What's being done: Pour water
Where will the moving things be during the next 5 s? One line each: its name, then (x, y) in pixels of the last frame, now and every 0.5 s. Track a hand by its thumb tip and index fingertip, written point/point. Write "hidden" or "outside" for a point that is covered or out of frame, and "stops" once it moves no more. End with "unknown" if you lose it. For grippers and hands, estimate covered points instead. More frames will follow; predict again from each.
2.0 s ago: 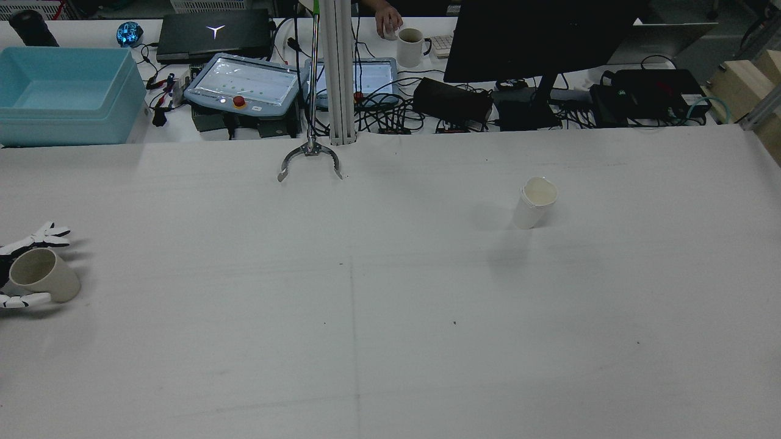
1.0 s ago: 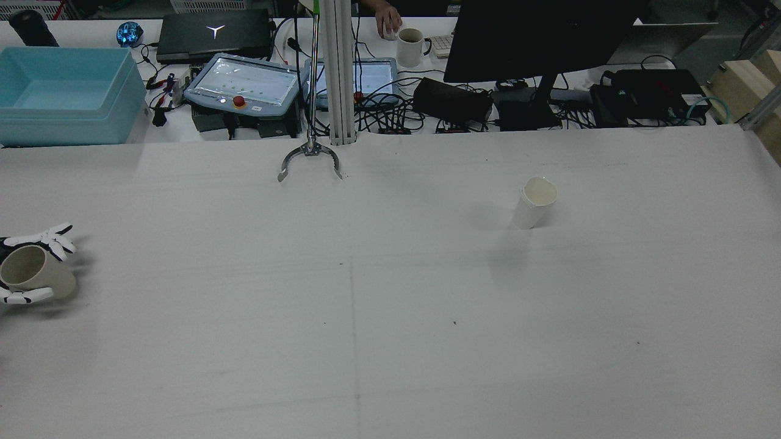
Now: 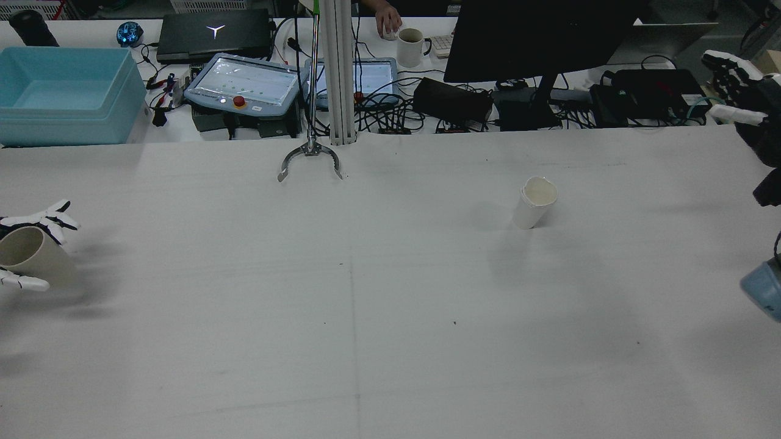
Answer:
beige cup: (34, 257) (24, 265) (21, 268) stops
left robot hand: (48, 287)/(62, 241) (21, 303)/(48, 248) (11, 309)/(43, 250) (10, 309)/(42, 250) stops
right robot hand: (709, 111)/(705, 52) (642, 136)/(639, 85) (594, 169)/(596, 111) (569, 192)/(585, 134) (566, 202)/(586, 143) (560, 209)/(577, 150) (554, 212)/(571, 154) (553, 204)/(566, 149) (550, 205)/(560, 156) (538, 204)/(546, 157) (527, 211)/(535, 164)

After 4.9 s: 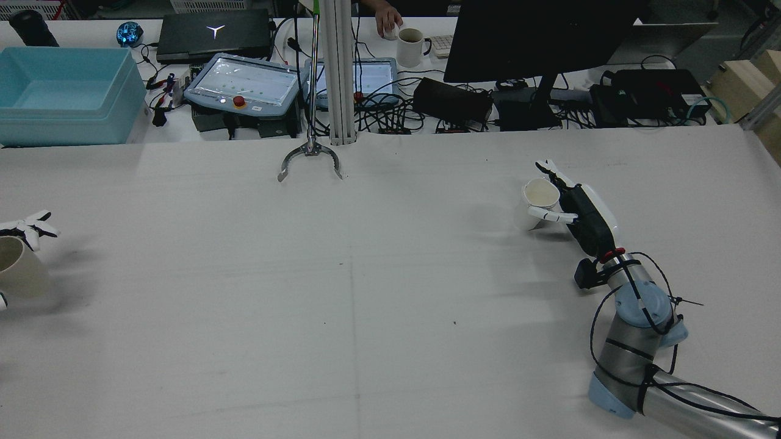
beige cup: (16, 267) (16, 267) (15, 268) (14, 268) (12, 270) (10, 271) (9, 272) (9, 271) (12, 269) (45, 252) (120, 246)
white paper cup: (536, 204) (536, 205) (537, 207) (538, 208) (536, 205) (534, 202) (532, 199) (530, 196) (529, 185) (527, 168) (520, 154)
left robot hand: (5, 306)/(37, 249) (5, 306)/(37, 249) (4, 307)/(36, 249) (4, 307)/(35, 250) (2, 308)/(33, 252) (1, 309)/(30, 253) (0, 310)/(29, 253) (0, 310)/(29, 253) (0, 307)/(32, 250) (36, 289)/(69, 234) (113, 285)/(146, 229)
right robot hand: (528, 210)/(537, 162) (525, 215)/(532, 168) (523, 215)/(529, 179) (521, 214)/(527, 189) (517, 211)/(524, 185) (514, 209)/(521, 182) (511, 204)/(519, 177) (509, 199)/(519, 171) (509, 185)/(517, 161) (506, 169)/(514, 143) (496, 157)/(506, 129)

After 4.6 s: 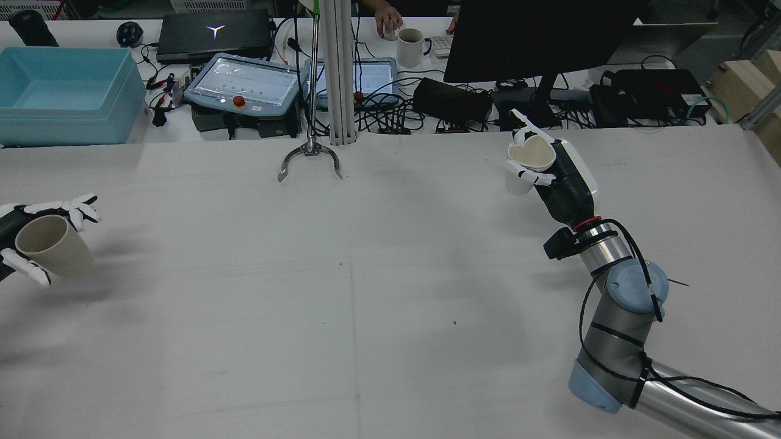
beige cup: (55, 248) (144, 245) (232, 243) (299, 243) (318, 252) (336, 263) (350, 273) (298, 262) (213, 241) (128, 220) (26, 225)
white paper cup: (527, 163) (518, 150) (508, 137) (495, 125) (469, 139) (452, 160) (448, 173) (476, 159) (519, 133) (562, 107) (595, 104)
left robot hand: (48, 284)/(81, 229) (137, 285)/(170, 229) (226, 286)/(259, 229) (293, 288)/(325, 231) (313, 299)/(344, 240) (331, 311)/(363, 250) (346, 322)/(377, 258) (293, 308)/(324, 246) (209, 281)/(238, 225) (124, 255)/(152, 203) (19, 258)/(46, 207)
right robot hand: (505, 165)/(514, 138) (492, 154)/(503, 126) (479, 144)/(492, 114) (460, 138)/(478, 104) (435, 160)/(453, 117) (423, 186)/(436, 135) (422, 202)/(431, 145) (450, 186)/(456, 132) (492, 155)/(496, 107) (533, 124)/(536, 82) (562, 119)/(565, 76)
human hand on the left: (402, 26)/(394, 33) (402, 26)/(394, 33) (402, 26)/(394, 33) (402, 26)/(394, 33) (402, 26)/(394, 33) (402, 25)/(394, 33) (403, 25)/(394, 33) (380, 25)/(371, 33) (346, 26)/(337, 34) (311, 27)/(302, 35) (304, 29)/(297, 39)
human hand on the right: (447, 32)/(454, 37) (447, 32)/(454, 37) (447, 32)/(454, 37) (447, 32)/(454, 37) (447, 32)/(454, 37) (447, 32)/(454, 37) (447, 32)/(454, 37) (440, 29)/(448, 35) (431, 25)/(438, 32) (421, 21)/(428, 29) (419, 20)/(426, 29)

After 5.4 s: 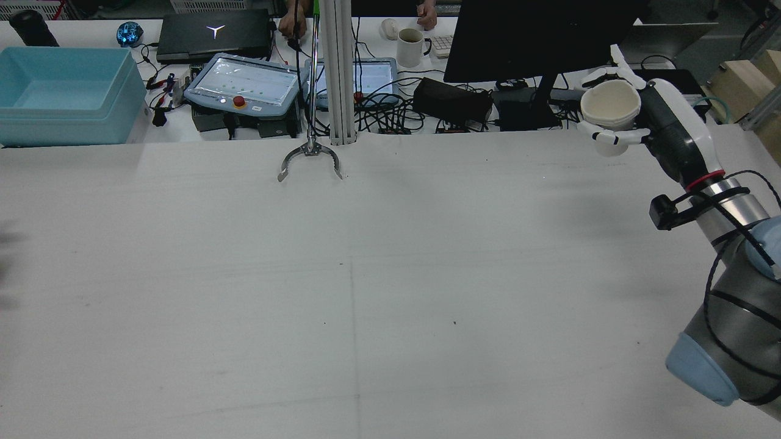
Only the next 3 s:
white paper cup: (611, 115) (617, 122) (625, 117) (626, 117) (562, 207) (582, 137) (580, 117)
right robot hand: (578, 126)/(582, 83) (584, 131)/(587, 93) (593, 126)/(594, 89) stops

